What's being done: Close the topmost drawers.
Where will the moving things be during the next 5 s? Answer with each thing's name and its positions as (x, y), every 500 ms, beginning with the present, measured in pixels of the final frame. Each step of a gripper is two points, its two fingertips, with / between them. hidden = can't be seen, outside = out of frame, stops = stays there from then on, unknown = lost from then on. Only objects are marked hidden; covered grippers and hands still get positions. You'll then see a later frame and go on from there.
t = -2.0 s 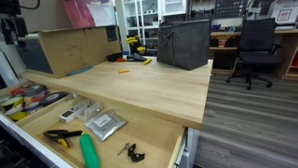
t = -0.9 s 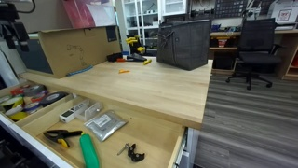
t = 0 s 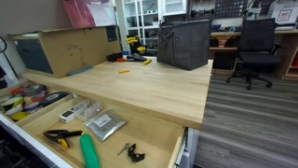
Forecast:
white drawer with tape rolls: (29, 103) (29, 103) (29, 103) (29, 102) (29, 102) (32, 101) (36, 100) (38, 99) (40, 98) (43, 97) (46, 96)
gripper: (5, 85)/outside outside outside outside outside (6, 123)/(5, 123) (17, 118)/(17, 119) (24, 121)/(24, 121) (27, 120)/(26, 120) (32, 113)/(32, 113) (46, 105)/(46, 105)

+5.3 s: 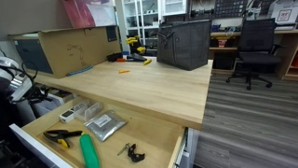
gripper: (50, 101)/(50, 101) (54, 98)/(54, 98) (60, 97)/(60, 97) (56, 100)/(56, 100) (40, 109)/(40, 109) (19, 112)/(19, 112) (8, 112)/(7, 112) (7, 106)/(7, 106) (13, 106)/(13, 106) (21, 113)/(21, 113) (20, 125)/(20, 125)

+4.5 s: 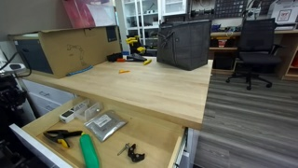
white drawer with tools: (103, 139) (103, 139) (103, 139) (103, 139) (103, 139) (103, 139) (103, 139) (103, 139) (106, 138) (111, 134) (116, 131)
gripper: (21, 114)/(21, 114) (20, 126)/(20, 126) (22, 130)/(21, 130) (22, 132)/(21, 132) (20, 132)/(20, 132) (0, 133)/outside outside (2, 133)/(2, 133) (17, 132)/(17, 132) (29, 125)/(29, 125) (43, 117)/(43, 117)

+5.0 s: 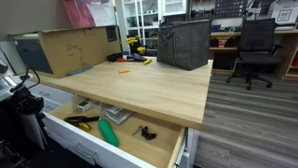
gripper: (43, 117)/(43, 117) (50, 114)/(50, 114) (54, 109)/(54, 109) (52, 125)/(52, 125) (53, 124)/(53, 124) (57, 109)/(57, 109) (56, 118)/(56, 118) (57, 118)/(56, 118) (57, 118)/(57, 118) (57, 118)/(57, 118) (51, 119)/(51, 120)

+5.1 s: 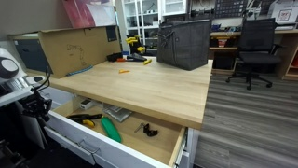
white drawer with tools: (118, 130) (118, 130) (118, 130) (118, 130) (118, 130) (118, 130) (118, 130) (120, 128) (124, 124) (127, 122) (127, 121)
gripper: (48, 120)/(48, 120) (36, 122)/(36, 122) (39, 121)/(39, 121) (49, 121)/(49, 121) (56, 122)/(56, 122) (58, 123)/(58, 123) (57, 122)/(57, 122) (61, 121)/(61, 121) (75, 112)/(74, 112) (82, 106)/(82, 106) (54, 109)/(53, 109)

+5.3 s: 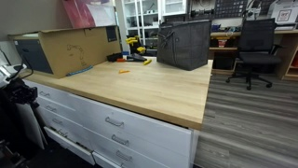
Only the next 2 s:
gripper: (38, 107)/(38, 107) (15, 93)/(15, 93) (0, 65)/(0, 65) outside outside

